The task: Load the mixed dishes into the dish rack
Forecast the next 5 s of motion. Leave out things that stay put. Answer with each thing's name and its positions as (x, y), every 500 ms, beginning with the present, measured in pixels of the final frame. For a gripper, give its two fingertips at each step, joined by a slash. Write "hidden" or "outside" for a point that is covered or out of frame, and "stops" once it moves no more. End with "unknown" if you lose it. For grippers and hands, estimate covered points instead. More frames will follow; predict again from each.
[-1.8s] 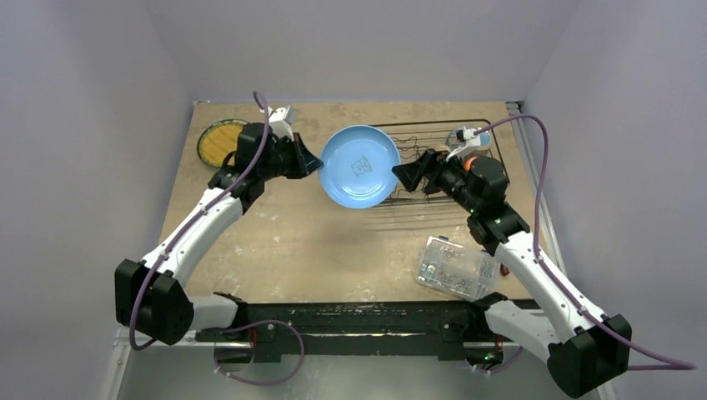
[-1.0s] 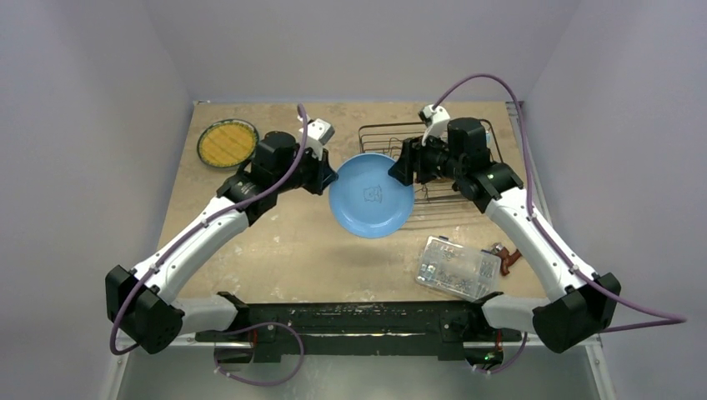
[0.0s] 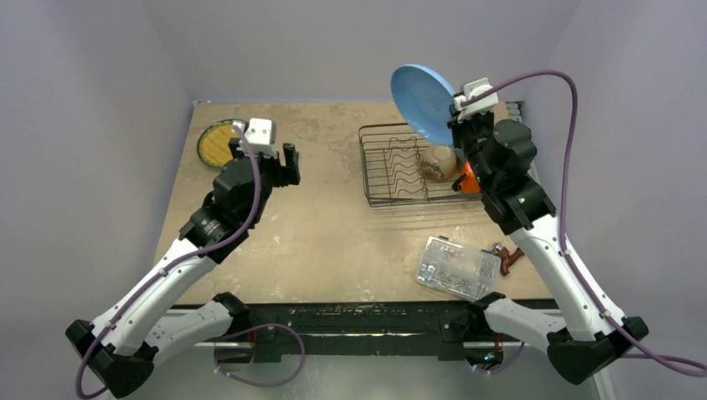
blue plate: (425, 105) hidden hidden hidden hidden hidden (402, 147) (402, 144) (404, 143) stops
robot's left gripper: (268, 149)/(297, 152) (278, 153)/(305, 158) (286, 156)/(311, 161) (288, 156)/(313, 162) (290, 158)/(315, 164) (291, 158)/(317, 164) (293, 159)/(318, 165) (294, 159)/(319, 166) (297, 161)/(321, 168) (297, 161)/(323, 167) (291, 164)/(317, 167)
robot's right gripper: (452, 106)/(454, 105) (417, 119)/(418, 118) (419, 124)/(419, 123) (411, 124)/(411, 123) (407, 121)/(408, 120) (402, 131)/(402, 127) (407, 138)/(416, 108) (405, 114)/(424, 89) (410, 111)/(435, 88) (413, 138)/(448, 136) (411, 184)/(442, 182)

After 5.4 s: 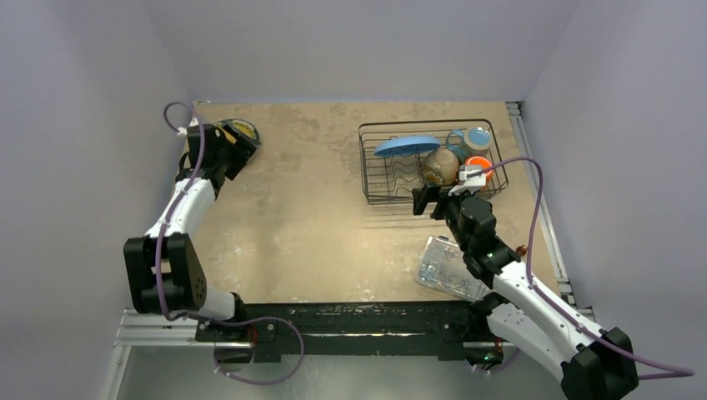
yellow woven plate: (228, 144) (228, 144) (228, 144) (228, 144) (228, 146) (228, 147) (229, 147) (234, 147) (247, 152) (241, 152) (236, 154)
robot's left gripper: (247, 161)/(260, 144) (222, 167)/(226, 140) (230, 182)/(232, 162) (229, 176)/(230, 164) (228, 174)/(229, 167) (228, 176)/(231, 158) (232, 167)/(232, 165) (229, 163)/(230, 162) (240, 176)/(240, 174) (235, 172)/(235, 171) (231, 179)/(231, 171)

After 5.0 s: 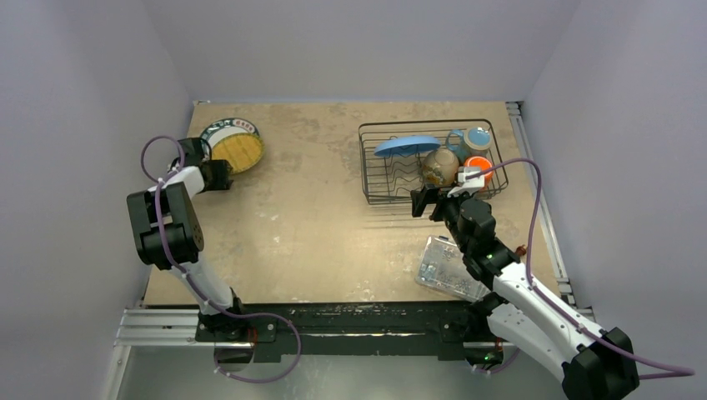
yellow woven plate: (235, 154) (235, 152) (247, 138) (302, 141) (367, 185) (374, 209) (372, 214) hidden hidden hidden hidden
robot's left gripper: (232, 179)/(231, 170) (230, 170)/(230, 166) (228, 156)/(228, 156) (303, 142)/(303, 142) (348, 177)/(348, 177) (357, 196)/(357, 196) (324, 162)/(346, 181) (292, 150)/(321, 162) (296, 152)/(325, 164) (303, 156)/(331, 167) (308, 159)/(334, 170)
robot's right gripper: (411, 191)/(441, 189) (411, 192)/(440, 190) (408, 190)/(438, 188) (398, 196)/(424, 192) (387, 194)/(408, 179) (382, 215)/(390, 199) (387, 200)/(388, 199) (438, 147)/(439, 147) (421, 166)/(421, 166) (412, 143)/(412, 142) (408, 129)/(408, 129)

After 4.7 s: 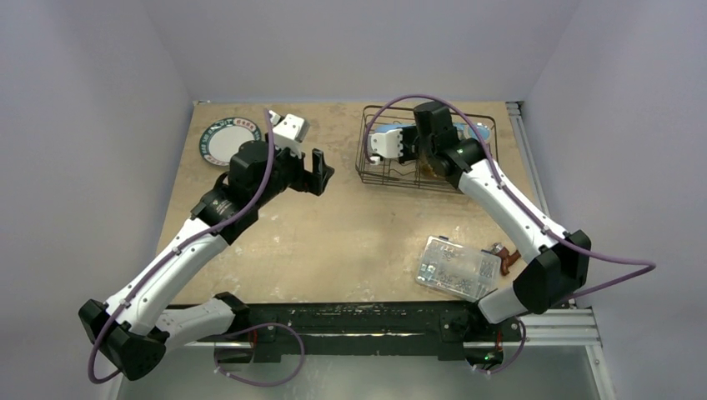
robot's left gripper: (306, 157)/(333, 169) (308, 159)/(334, 171) (309, 162)/(335, 173) (312, 164)/(338, 176) stops
robot's right gripper: (414, 133)/(414, 132) (407, 127)/(407, 127) (398, 121)/(398, 121) (402, 126)/(402, 125) (402, 129)/(402, 129) (406, 132)/(408, 119) (406, 133)/(411, 118) (404, 126)/(404, 126) (416, 127)/(416, 127) (417, 124)/(427, 108) (412, 137)/(442, 120)

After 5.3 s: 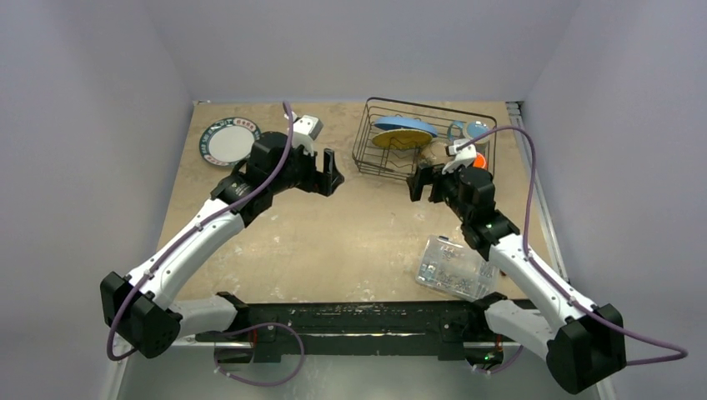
white plate with green rim: (230, 143) (230, 143) (230, 143) (230, 143) (230, 143) (229, 145) (229, 148) (229, 149) (229, 149) (235, 139) (243, 152)
robot's left gripper: (318, 168)/(343, 177) (281, 166)/(313, 166) (240, 179)/(247, 154) (231, 180)/(231, 154) (227, 181)/(228, 161) (226, 176)/(226, 170) (222, 173)/(222, 173) (228, 182)/(231, 163) (231, 177)/(232, 170) (230, 159)/(230, 159) (237, 174)/(237, 174)
robot's right gripper: (407, 178)/(436, 172) (396, 210)/(419, 202) (395, 213)/(417, 203) stops

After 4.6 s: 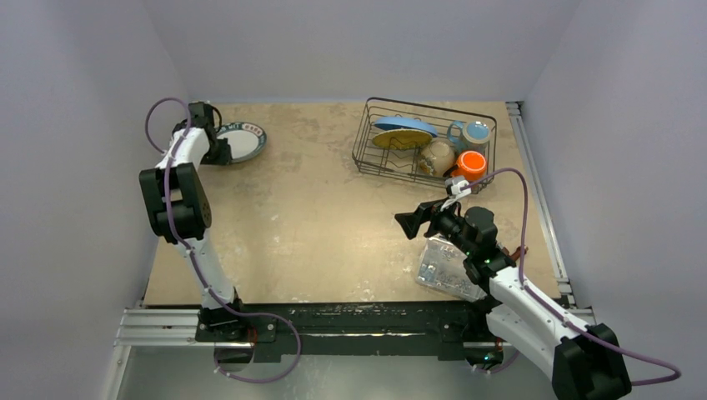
white plate with green rim: (236, 143) (245, 155) (254, 167) (260, 169) (263, 165) (267, 162) (288, 155) (319, 145) (350, 168) (381, 177) (412, 175)
robot's left gripper: (231, 162)/(231, 162) (241, 183)/(241, 183) (246, 197)/(246, 196) (248, 206)/(248, 203) (246, 206)/(247, 204) (251, 188)/(251, 187) (255, 161)/(255, 161) (279, 150)/(279, 149) (315, 174)/(316, 174) (310, 181)/(319, 179) (259, 125)/(279, 128)
robot's right gripper: (395, 215)/(417, 205) (395, 215)/(417, 205) (395, 215)/(417, 205) (395, 216)/(417, 205) (395, 215)/(417, 205) (396, 214)/(418, 205) (397, 213)/(420, 204) (393, 197)/(410, 194) (369, 172)/(377, 175) (382, 200)/(382, 201) (442, 150)/(443, 150)

